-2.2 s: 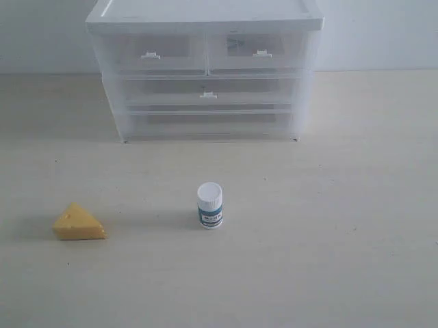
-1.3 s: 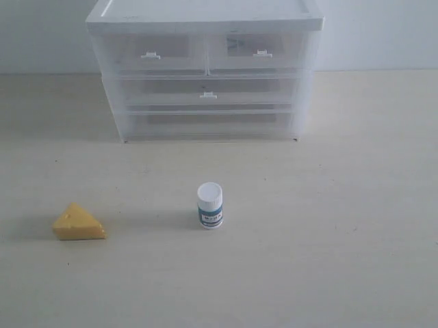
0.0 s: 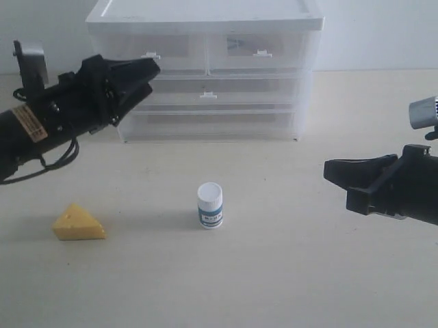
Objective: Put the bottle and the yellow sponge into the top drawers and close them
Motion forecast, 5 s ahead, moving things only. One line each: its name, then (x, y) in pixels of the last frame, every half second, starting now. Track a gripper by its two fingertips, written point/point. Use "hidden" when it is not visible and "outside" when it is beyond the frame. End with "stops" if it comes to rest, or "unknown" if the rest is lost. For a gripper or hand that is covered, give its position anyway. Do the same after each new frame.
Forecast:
small clear plastic drawer: (153, 53) (153, 53) (153, 53) (152, 55) (149, 61) (145, 84) (144, 90) stops
left gripper: (158, 67)/(151, 89) (157, 49)/(152, 74) (152, 53)/(149, 72) (151, 58)/(150, 69) (148, 70)/(149, 78) (150, 120)/(151, 126) (169, 188)/(169, 183) (144, 213)/(133, 202) (100, 221)/(77, 207) (113, 228)/(89, 210) (109, 230)/(90, 213)

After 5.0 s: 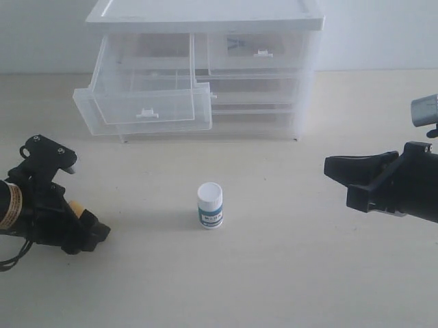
yellow wedge sponge: (79, 223) (118, 214) (113, 18) (140, 49) (153, 95) (151, 101) (151, 96) (152, 79) (152, 79) (153, 74) (156, 59)
small clear plastic drawer: (144, 90) (144, 90) (144, 90) (144, 90) (142, 91) (142, 91) (143, 87) (144, 75) (144, 75) (145, 70) (150, 58)
left gripper: (109, 230)/(90, 213) (146, 231)/(123, 204) (147, 36)/(130, 15) (168, 37)/(158, 27) (166, 80)/(160, 71) (143, 119)/(142, 111) (132, 99)/(132, 92) (139, 58)/(139, 51) (148, 74)/(148, 66) (142, 88)/(142, 81) (148, 57)/(148, 51)

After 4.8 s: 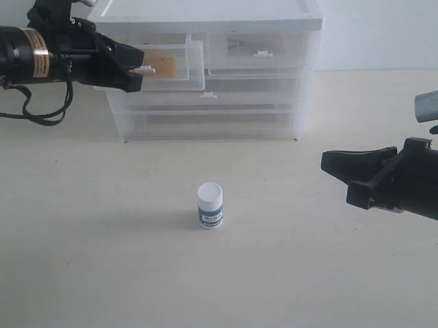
yellow wedge sponge: (154, 65) (158, 51) stops
white bottle with blue label: (210, 206) (210, 206) (210, 206) (210, 206) (210, 206) (210, 206) (210, 206) (210, 206) (210, 206) (210, 206) (195, 221)
small clear plastic drawer: (147, 61) (153, 53) stops
small clear plastic drawer: (259, 52) (259, 52) (259, 52) (259, 52) (259, 52) (259, 52) (259, 52) (270, 91) (274, 101) stops
left gripper: (142, 60)/(143, 53) (155, 53)/(156, 47) (121, 138)/(119, 128) (93, 172)/(90, 161) (93, 173)/(90, 161) (93, 173)/(90, 161) (90, 172)/(87, 161) stops
right gripper: (322, 165)/(324, 156) (322, 165)/(324, 156) (320, 99)/(323, 89) (279, 68)/(280, 81) (256, 45)/(263, 72) (254, 39)/(261, 63) (259, 56)/(261, 65) (270, 128)/(273, 138) (211, 220)/(248, 195) (192, 224)/(224, 208) (175, 224)/(211, 213)

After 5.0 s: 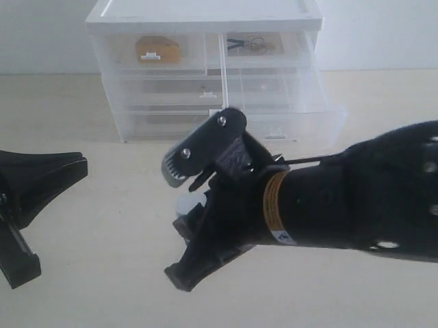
white bottle with blue label: (195, 221) (281, 71) (285, 77) (305, 112) (291, 112) (277, 112) (262, 112) (256, 112) (248, 97) (246, 93) (245, 92)
small clear plastic drawer: (274, 101) (274, 101) (274, 101) (274, 101) (274, 102) (274, 102) (274, 102) (274, 102) (266, 90) (264, 87) (264, 87)
right gripper: (175, 224)/(211, 213) (266, 70)/(296, 64) (264, 74)/(296, 63) (260, 36)/(268, 30) (268, 62)/(277, 59) (276, 89)/(285, 87) (296, 93)/(317, 91) (290, 142)/(305, 142) (267, 125)/(276, 125) (270, 98)/(279, 98) (274, 106)/(283, 106)

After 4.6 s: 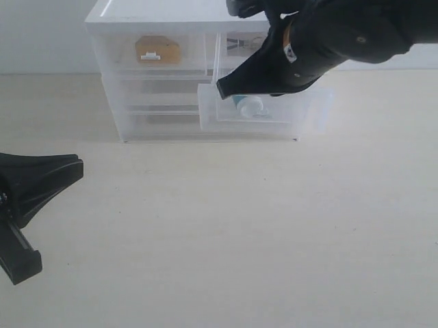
white bottle with blue label: (246, 93) (245, 92) (245, 92) (247, 72) (247, 67) (247, 66) (247, 60) (246, 50) stops
small clear plastic drawer: (264, 87) (264, 87) (264, 87) (266, 73) (267, 70) (267, 70) (264, 64) (260, 54) stops
right gripper: (272, 94)/(281, 94) (275, 109)/(284, 109) (278, 125)/(287, 125) (273, 94)/(282, 94) (272, 93)/(281, 93) (272, 100)/(281, 100) (276, 91)/(285, 91) (283, 71)/(292, 71) (334, 164)/(340, 152) outside outside

